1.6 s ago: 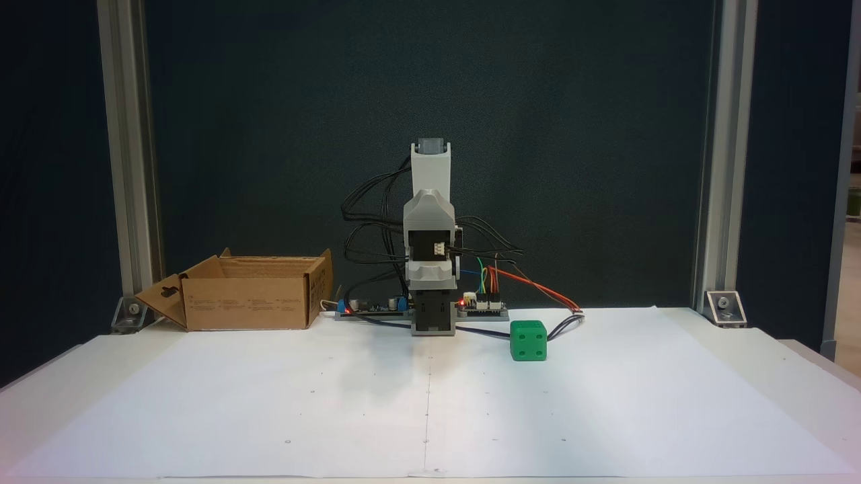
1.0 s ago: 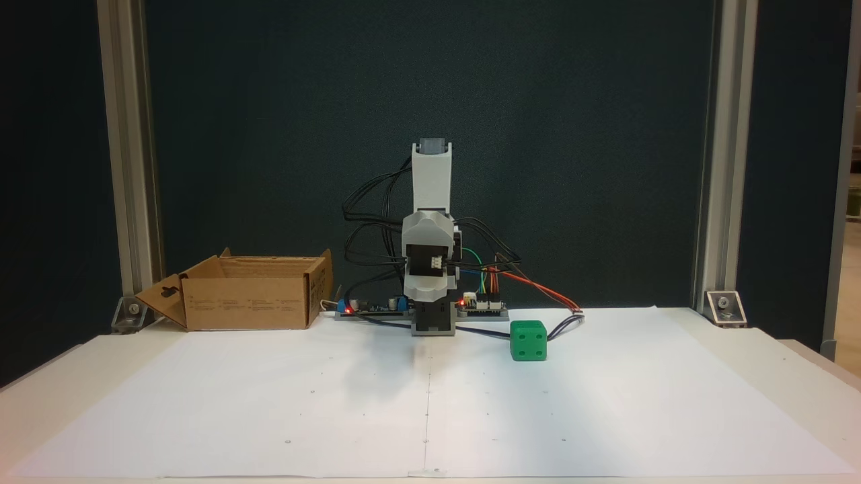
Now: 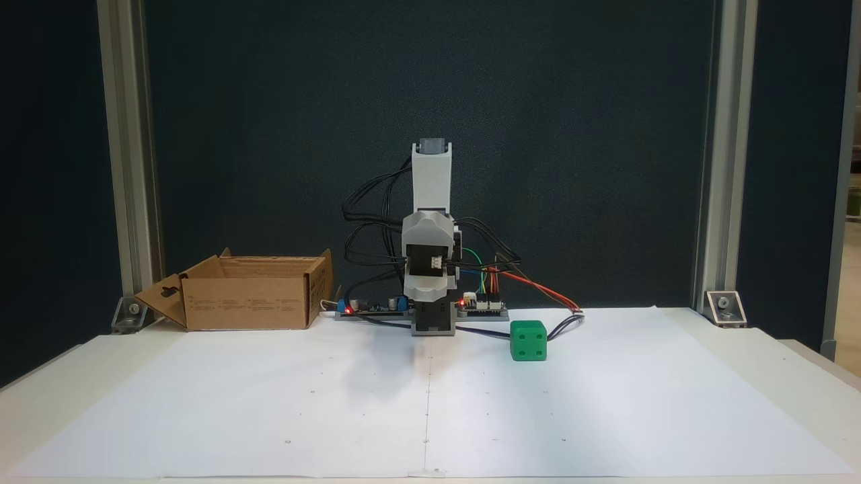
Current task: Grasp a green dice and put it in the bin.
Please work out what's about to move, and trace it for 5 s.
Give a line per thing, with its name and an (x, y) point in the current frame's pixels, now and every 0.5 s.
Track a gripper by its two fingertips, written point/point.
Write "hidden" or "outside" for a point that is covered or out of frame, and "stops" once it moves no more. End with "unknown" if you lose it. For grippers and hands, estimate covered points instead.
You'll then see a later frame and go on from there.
gray robot gripper: (425, 219)/(426, 297) (427, 219)/(428, 297) (428, 221)/(429, 297) (442, 236)/(449, 295) (463, 258)/(479, 283) (481, 266)/(490, 269) (513, 254)/(511, 258) (519, 265)/(513, 264) (518, 279)/(513, 275) (523, 291)/(517, 286) (526, 302)/(520, 297)

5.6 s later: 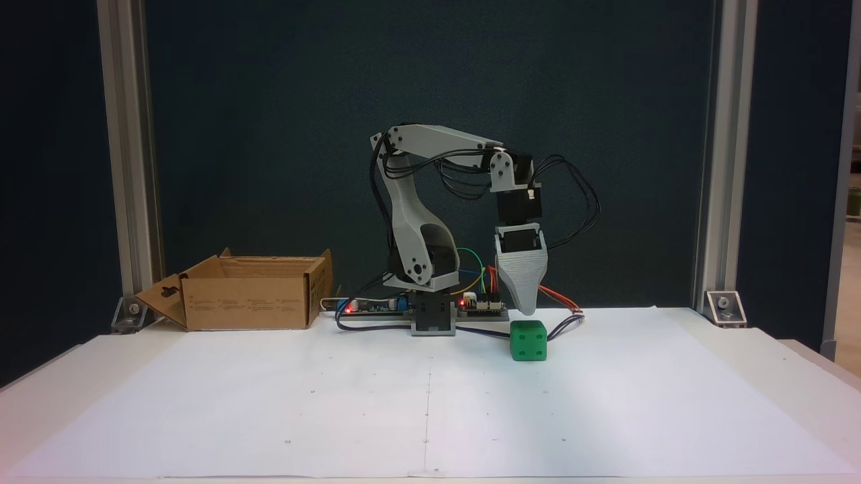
green dice: (529, 340) (529, 340) (529, 340) (529, 340) (529, 340) (529, 340) (529, 340) (529, 340) (527, 340) (521, 298) (530, 230)
gray robot gripper: (527, 313)/(521, 307) (525, 319)/(519, 311) (526, 329)/(519, 321) (529, 340)/(522, 331) (529, 348)/(521, 336) (528, 354)/(521, 341) (527, 358)/(520, 345) (525, 360)/(519, 346) (524, 361)/(519, 347) (516, 319)/(518, 308) (520, 249)/(532, 240)

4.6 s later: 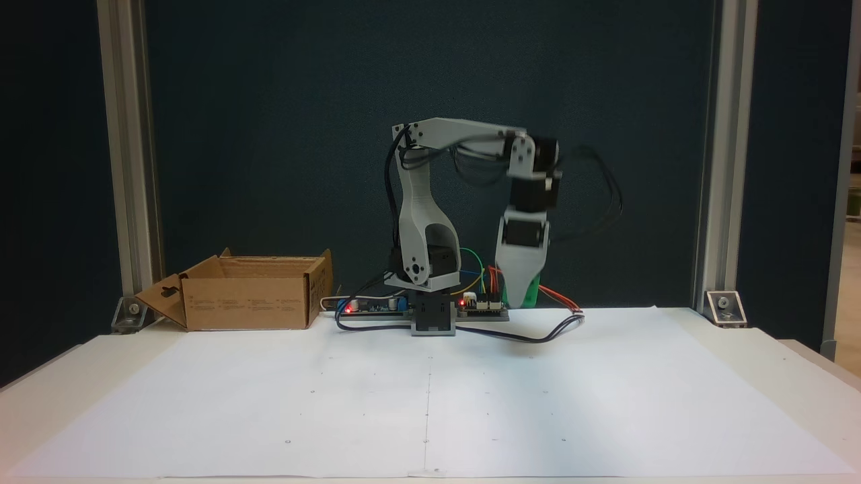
green dice: (519, 288) (533, 215) (414, 195) (276, 198) (267, 227) hidden hidden hidden hidden hidden hidden
gray robot gripper: (514, 308)/(518, 298) (522, 234)/(535, 226) (383, 210)/(430, 212) (248, 207)/(295, 218) (242, 236)/(285, 241) (225, 259)/(274, 264) (183, 198)/(237, 231) (196, 108)/(245, 175) (401, 117)/(410, 194) (425, 168)/(428, 247) (423, 188)/(426, 269)

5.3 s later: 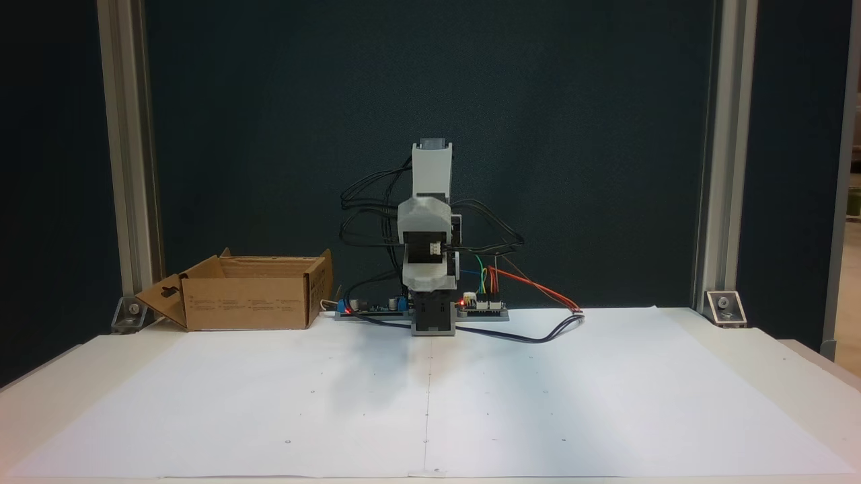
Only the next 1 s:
gray robot gripper: (422, 200)/(425, 282) (424, 187)/(426, 269) (424, 177)/(426, 257)

